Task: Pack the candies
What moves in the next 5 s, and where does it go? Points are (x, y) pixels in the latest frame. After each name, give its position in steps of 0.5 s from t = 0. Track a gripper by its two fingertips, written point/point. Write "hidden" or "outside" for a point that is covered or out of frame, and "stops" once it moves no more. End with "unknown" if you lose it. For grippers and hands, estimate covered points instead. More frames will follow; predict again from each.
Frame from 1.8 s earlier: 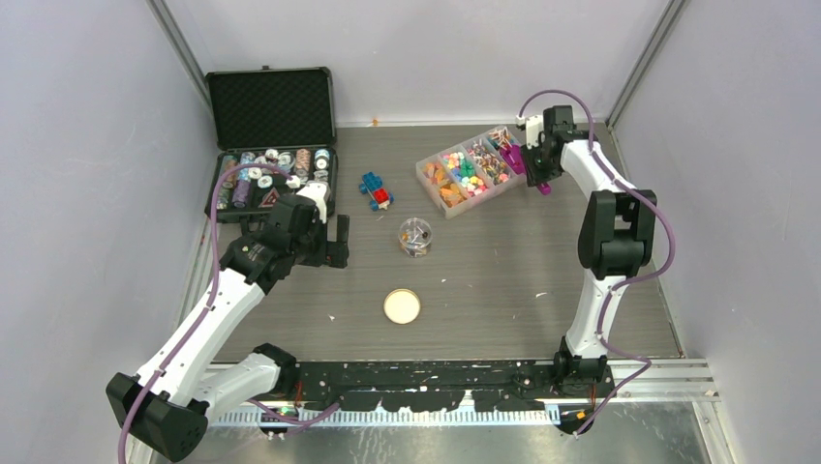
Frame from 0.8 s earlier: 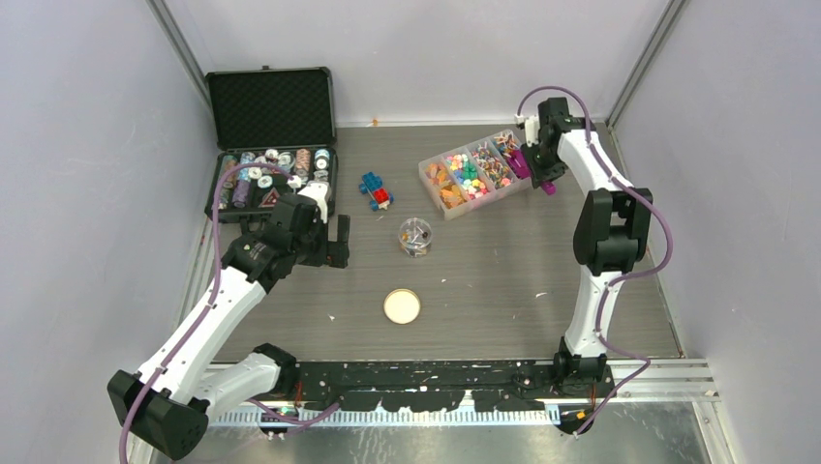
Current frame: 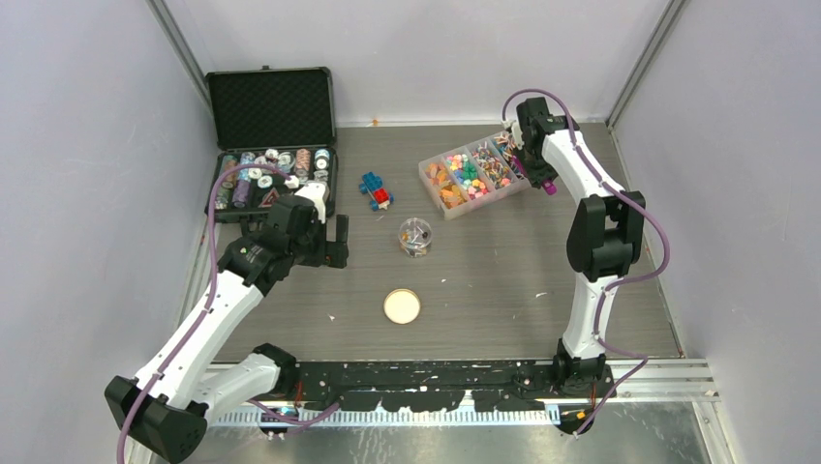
magenta plastic scoop: (529, 170) (530, 171) (530, 170) (528, 169) (528, 170) (529, 172) (529, 172) (530, 172) (496, 181) (453, 218) (452, 235)
robot's left gripper: (307, 247)/(347, 251) (307, 247)/(347, 251) (307, 247)/(347, 251) (307, 247)/(347, 251) (307, 247)/(347, 251) (310, 247)/(349, 251) (329, 241)/(365, 246) (326, 240)/(360, 242) (296, 239)/(333, 241) (286, 241)/(326, 242) (277, 240)/(319, 240)
robot's right gripper: (541, 186)/(550, 182) (544, 188)/(552, 183) (545, 186)/(553, 182) (541, 183)/(549, 179) (541, 187)/(549, 183) (542, 190)/(551, 186) (543, 197)/(552, 193) (540, 197)/(549, 194) (511, 203)/(520, 198) (477, 242)/(483, 234) (478, 249)/(483, 240)

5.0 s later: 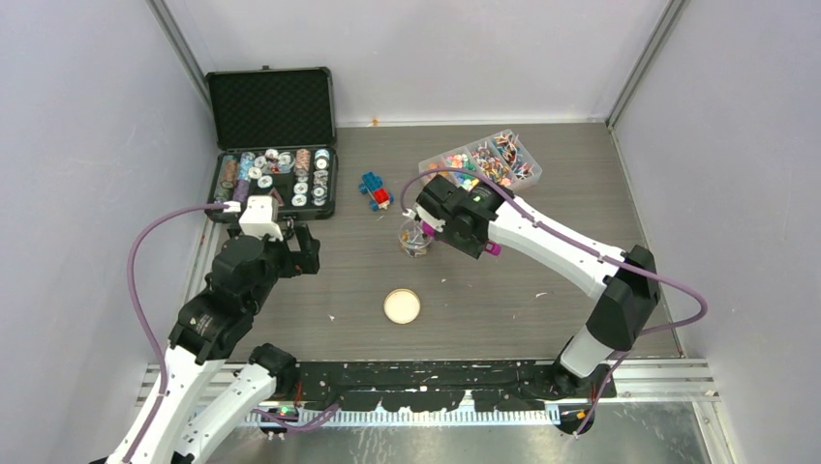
magenta plastic scoop: (452, 236) hidden hidden hidden (413, 240) (413, 245) (407, 237) (402, 229) (401, 234) (400, 238) (408, 228)
robot's left gripper: (277, 240)/(318, 240) (273, 239)/(315, 239) (273, 239)/(315, 239) (278, 240)/(320, 241) (329, 229)/(361, 232) (372, 229)/(388, 229) (374, 231)/(375, 230) (372, 224)/(372, 223) (371, 236)/(371, 235) (370, 238)/(371, 237) (366, 248)/(372, 226)
robot's right gripper: (478, 248)/(483, 239) (474, 243)/(477, 233) (474, 239)/(476, 229) (471, 242)/(474, 232) (454, 262)/(459, 251) (446, 272)/(450, 261) (440, 262)/(446, 248) (433, 247)/(444, 226) (431, 243)/(441, 221) (430, 249)/(436, 232) (435, 239)/(440, 230)

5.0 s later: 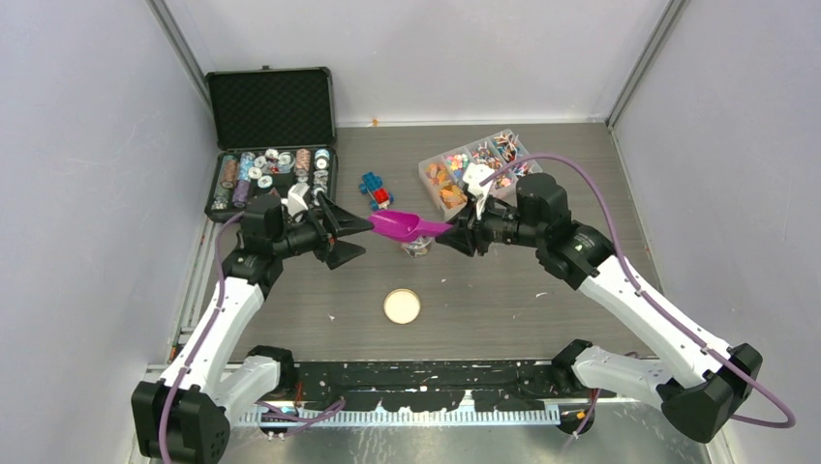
magenta plastic scoop: (409, 227) (501, 159) (530, 163) (535, 165) (529, 166) (526, 169) (526, 171) (526, 171) (527, 170) (527, 168) (534, 167)
robot's left gripper: (364, 248)/(372, 224) (337, 254)/(365, 244) (326, 262)/(361, 263) (323, 265)/(358, 266) stops
robot's right gripper: (438, 236)/(442, 227) (512, 171)/(521, 166) (545, 168)/(555, 164) (538, 166)/(546, 161) (532, 175)/(540, 171) (534, 183)/(542, 179) (535, 186)/(543, 182) (536, 187)/(544, 184) (537, 189)/(545, 186) (537, 191)/(545, 188) (543, 188)/(552, 185)

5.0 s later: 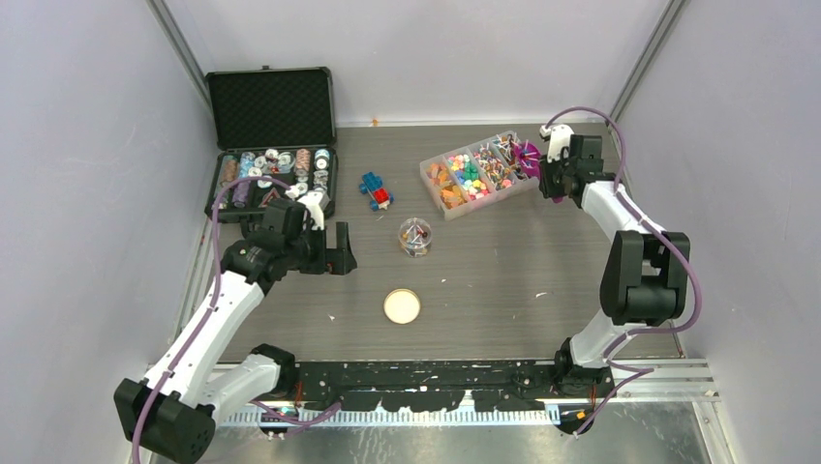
magenta plastic scoop: (534, 167) (537, 161) (539, 152) (490, 170) (457, 202) (452, 229) (453, 235) (453, 236) (452, 233) (452, 232) (452, 226)
robot's right gripper: (543, 188)/(551, 185) (546, 187)/(555, 185) (546, 179)/(555, 176) (507, 188)/(515, 183) (473, 225)/(479, 217) (475, 245)/(480, 236) (473, 248)/(478, 240) (473, 247)/(478, 238) (473, 244)/(478, 235) stops

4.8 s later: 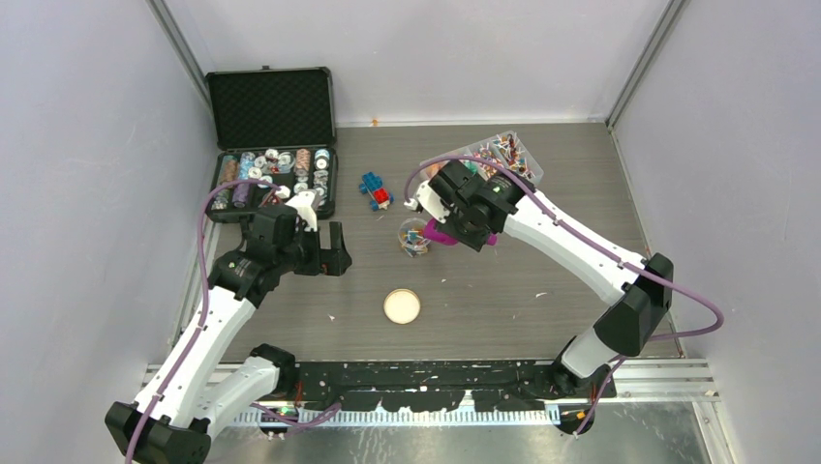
magenta plastic scoop: (452, 232) (453, 217) (470, 204) (497, 193) (494, 191) (489, 189) stops
robot's right gripper: (473, 243)/(477, 233) (473, 232)/(479, 224) (494, 207)/(502, 203) (505, 201)/(514, 197) (501, 197)/(510, 193) (494, 195)/(502, 191) (492, 198)/(500, 195) (494, 203)/(502, 200) stops

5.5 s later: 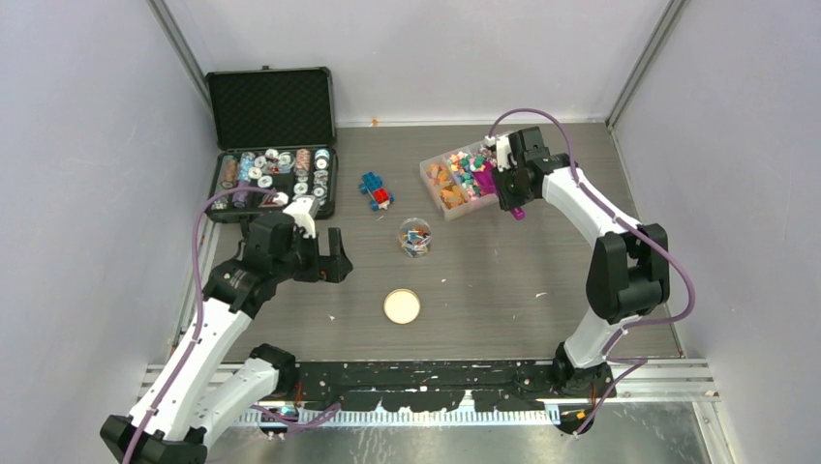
magenta plastic scoop: (493, 187) (489, 185) (474, 183) (455, 204) (446, 232) (452, 236) (453, 237) (452, 233) (452, 230) (459, 224) (475, 213)
robot's right gripper: (504, 207)/(512, 203) (503, 210)/(511, 206) (491, 207)/(499, 202) (474, 229)/(481, 222) (474, 250)/(479, 242) (478, 251)/(482, 241) (476, 247)/(480, 237) (475, 244)/(479, 234) (476, 241)/(480, 231) (477, 239)/(481, 229) (500, 220)/(507, 212)

